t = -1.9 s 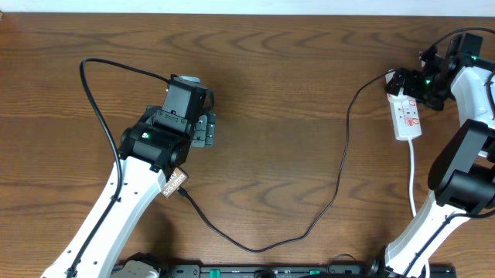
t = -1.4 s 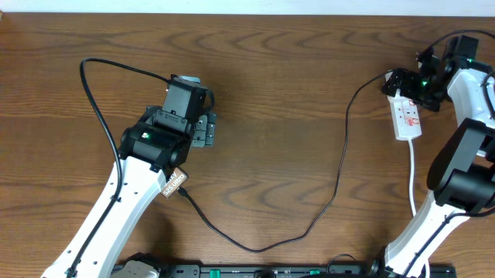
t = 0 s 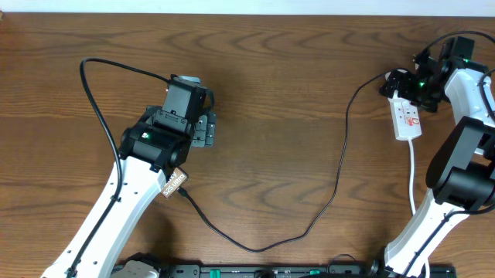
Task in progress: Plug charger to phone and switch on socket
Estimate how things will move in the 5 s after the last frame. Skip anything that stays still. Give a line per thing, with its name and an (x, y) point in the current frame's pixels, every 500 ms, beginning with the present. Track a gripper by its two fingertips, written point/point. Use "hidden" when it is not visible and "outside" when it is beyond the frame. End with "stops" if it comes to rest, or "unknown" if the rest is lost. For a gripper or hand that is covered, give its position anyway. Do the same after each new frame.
robot's left gripper: (165, 116)/(204, 121) (165, 116)/(204, 121) (165, 116)/(204, 121) (165, 116)/(204, 121) (165, 116)/(204, 121) (165, 116)/(204, 121) (165, 116)/(204, 121) (159, 119)/(200, 123) (137, 123)/(179, 122) (122, 147)/(162, 145) (135, 157)/(174, 161)
robot's right gripper: (381, 91)/(410, 102) (381, 91)/(410, 102) (380, 91)/(410, 102) (379, 94)/(409, 106) (424, 76)/(463, 95) (441, 67)/(483, 90) stops

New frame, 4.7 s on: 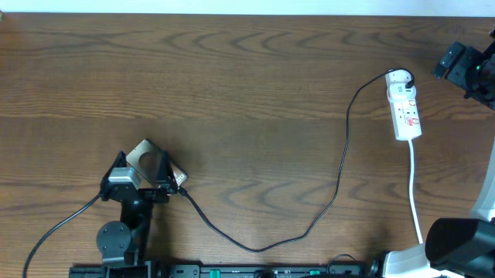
robot's left gripper: (126, 154)/(165, 154) (135, 157)/(174, 161) stops
robot's right gripper: (441, 67)/(483, 90) (441, 67)/(483, 91) (441, 67)/(483, 91) (441, 67)/(483, 91) (441, 67)/(483, 91) (441, 67)/(483, 91) (450, 58)/outside (431, 43)/(482, 63) (404, 111)/(449, 122) (388, 145)/(426, 154) (373, 153)/(411, 162)

